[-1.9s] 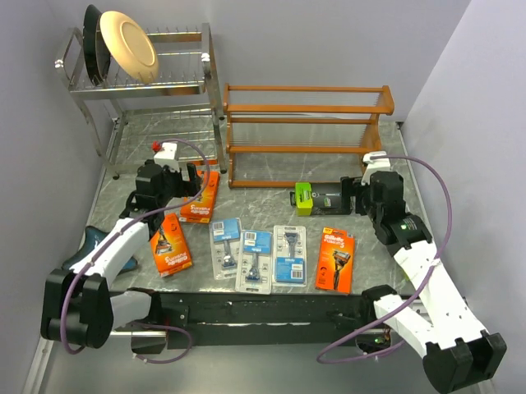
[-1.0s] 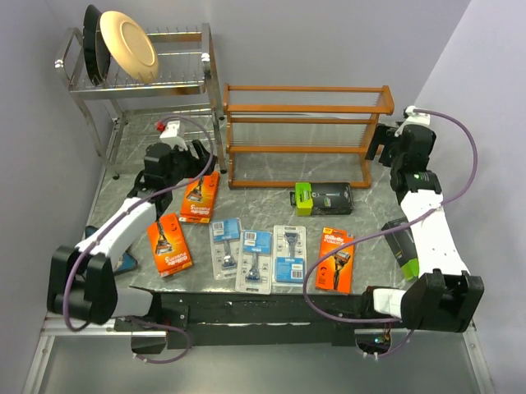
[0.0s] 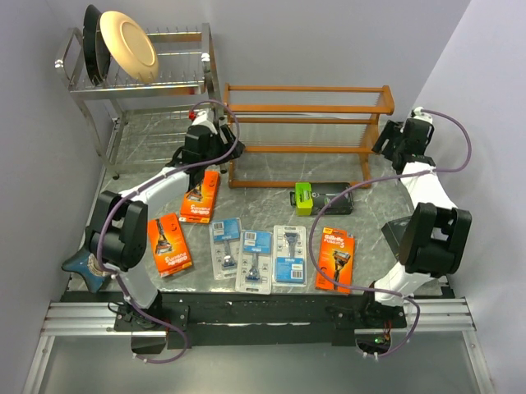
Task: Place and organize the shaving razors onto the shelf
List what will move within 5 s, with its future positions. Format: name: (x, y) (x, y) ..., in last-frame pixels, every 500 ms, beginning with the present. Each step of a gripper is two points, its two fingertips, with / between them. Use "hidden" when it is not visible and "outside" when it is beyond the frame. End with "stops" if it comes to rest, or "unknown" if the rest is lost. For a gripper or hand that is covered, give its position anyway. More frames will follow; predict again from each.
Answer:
wooden shelf: (306, 135) (325, 136) (331, 136) stops
black and green razor box: (323, 199) (323, 199) (323, 199) (323, 199) (323, 199) (323, 199) (323, 199) (324, 199) (329, 200) (333, 202) (337, 203)
robot's left gripper: (227, 152)/(244, 146) (241, 154)/(259, 150) (226, 154)/(248, 147) (267, 202)/(276, 202) (287, 202)/(294, 197) (292, 208)/(295, 205) (293, 207)/(295, 204) (296, 203)/(296, 203) (310, 203)/(310, 203) (310, 208)/(310, 208) (316, 216)/(316, 216)
robot's right gripper: (379, 145)/(399, 154) (394, 147)/(407, 153) (387, 140)/(407, 149) (336, 190)/(356, 194) (325, 205)/(344, 209) (321, 207)/(339, 213) (327, 215)/(343, 229) (332, 215)/(347, 232) (330, 210)/(338, 233) (326, 207)/(330, 231) (327, 196)/(332, 219)

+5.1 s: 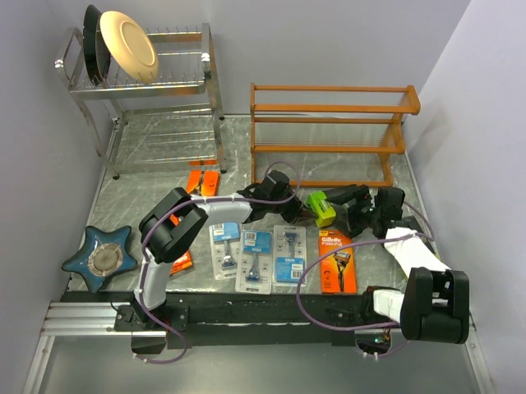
black and green razor box: (338, 204) (342, 203) (343, 204) (320, 200) (294, 181) (276, 173) (278, 173) (279, 173) (279, 170) (279, 168) (278, 165)
robot's left gripper: (316, 216)/(316, 216) (327, 214)/(327, 214) (325, 220)/(328, 215) (278, 181)/(290, 174) (252, 214)/(264, 214) (254, 214)/(264, 215) (267, 220)/(267, 220) (285, 207)/(285, 207) (290, 193)/(290, 193) (289, 191)/(289, 191) (288, 187)/(288, 187)
robot's right gripper: (327, 199)/(333, 222) (328, 203)/(334, 227) (330, 209)/(335, 222) (318, 211)/(326, 219) (293, 191)/(300, 199) (276, 182)/(284, 190) (276, 179)/(288, 194) (277, 180)/(290, 194) (287, 174)/(301, 188) (312, 181)/(312, 181) (323, 177)/(323, 177)

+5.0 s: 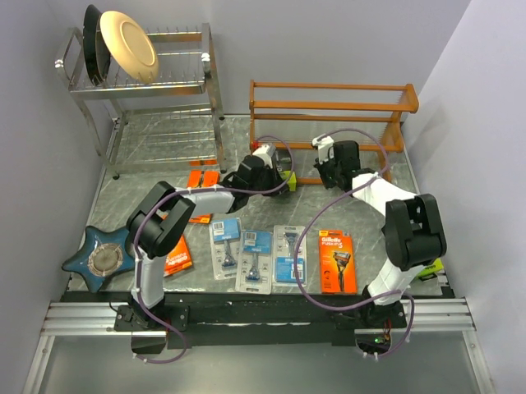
black and green razor box: (413, 247) (413, 247) (412, 247) (407, 248) (406, 248) (403, 246) (378, 241) (344, 236) (337, 236) (336, 236) (333, 231)
orange Gillette razor pack: (337, 262) (337, 262) (337, 262) (337, 262) (337, 262) (337, 262) (332, 263) (324, 266) (319, 267) stops
clear and blue razor blister pack: (289, 255) (289, 255) (289, 255) (289, 255) (289, 255) (289, 255) (286, 257) (278, 260) (272, 262) stops
clear and blue razor blister pack: (255, 262) (255, 262) (255, 262) (255, 262) (255, 262) (255, 262) (251, 263) (244, 264) (236, 267) stops
clear and blue razor blister pack: (227, 249) (227, 249) (227, 249) (227, 249) (227, 249) (227, 249) (224, 249) (219, 250) (212, 251) stops
robot's left gripper: (287, 186)/(287, 186) (281, 181)/(281, 181) (277, 180)/(277, 180) (280, 188)/(294, 192) (284, 197)/(299, 209) (286, 202)/(302, 211) (282, 205)/(299, 214) (282, 210)/(301, 216) (291, 217)/(312, 220) (298, 225)/(314, 225) (299, 218)/(315, 217)
robot's right gripper: (323, 178)/(323, 178) (321, 177)/(321, 177) (321, 177)/(321, 177) (330, 185)/(354, 171) (399, 233)/(428, 228) (408, 250)/(435, 248) (379, 245)/(395, 242) (336, 224)/(348, 226) (362, 219)/(374, 222) (361, 251)/(370, 253) (349, 233)/(356, 236)

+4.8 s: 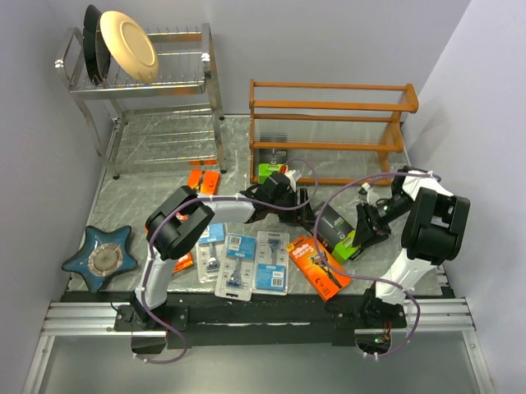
black and green razor box: (334, 233) (332, 227) (332, 227) (330, 226) (326, 222) (322, 217) (318, 212) (317, 213) (313, 216) (320, 212) (332, 205)
robot's left gripper: (302, 222)/(316, 221) (293, 214)/(307, 212) (290, 214)/(304, 212) (290, 214)/(304, 212) (285, 214)/(303, 212) (302, 222)/(320, 218) (305, 233)/(321, 217) (311, 227)/(321, 215) (302, 226)/(307, 221) (315, 218)/(319, 216) (314, 218)/(322, 215)
robot's right gripper: (353, 245)/(361, 247) (353, 228)/(360, 232) (364, 243)/(372, 247) (358, 245)/(364, 248) (352, 238)/(352, 238) (349, 219)/(349, 219) (345, 218)/(345, 218) (336, 225)/(337, 227) (340, 212)/(342, 227) (330, 219)/(332, 231) (334, 219)/(335, 226)

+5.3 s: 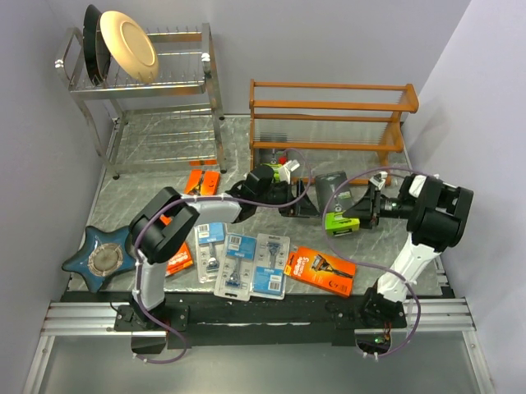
black and green razor box: (337, 203) (346, 193) (354, 184) (361, 175) (361, 175) (361, 175) (360, 174) (360, 172) (360, 169) (361, 165) (362, 161)
robot's left gripper: (310, 216)/(320, 215) (304, 233)/(313, 244) (305, 232)/(314, 245) (311, 227)/(320, 240) (324, 214)/(324, 214) (312, 216)/(313, 217) (266, 203)/(267, 204) (240, 182)/(242, 183) (234, 177)/(236, 178) stops
robot's right gripper: (343, 215)/(344, 222) (354, 200)/(354, 207) (360, 187)/(360, 197) (362, 181)/(365, 200) (366, 185)/(376, 203) (370, 176)/(370, 176) (357, 190)/(357, 190) (353, 193)/(353, 193) (363, 184)/(363, 184) (369, 182)/(369, 182) (345, 177)/(345, 177)

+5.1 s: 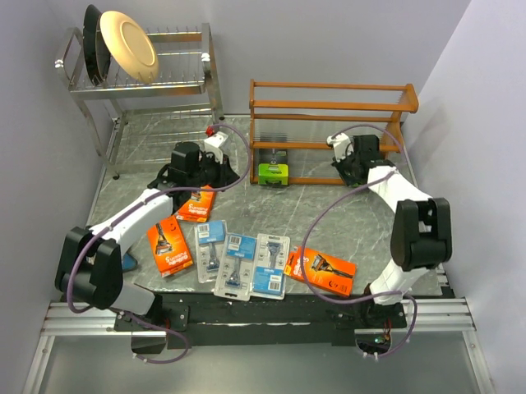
clear and blue razor blister pack: (270, 266) (270, 266) (270, 266) (270, 266) (270, 266) (271, 266) (273, 257) (268, 234) (264, 226) stops
clear and blue razor blister pack: (236, 267) (236, 267) (236, 267) (236, 267) (236, 267) (236, 267) (232, 262) (226, 257) stops
robot's left gripper: (237, 176)/(240, 178) (239, 174)/(241, 175) (237, 176)/(245, 181) (242, 205)/(256, 220) (266, 246)/(275, 253) (268, 250)/(277, 254) (279, 246)/(282, 247) (270, 216)/(273, 217) (282, 214)/(292, 222) (293, 248)/(301, 256) (293, 247)/(300, 254)
robot's right gripper: (344, 178)/(344, 178) (353, 175)/(353, 175) (339, 180)/(341, 178) (322, 207)/(332, 194) (330, 197)/(346, 187) (335, 186)/(353, 175) (336, 202)/(354, 190) (335, 201)/(353, 189) (335, 209)/(352, 197) (339, 210)/(357, 198) (344, 216)/(363, 204)

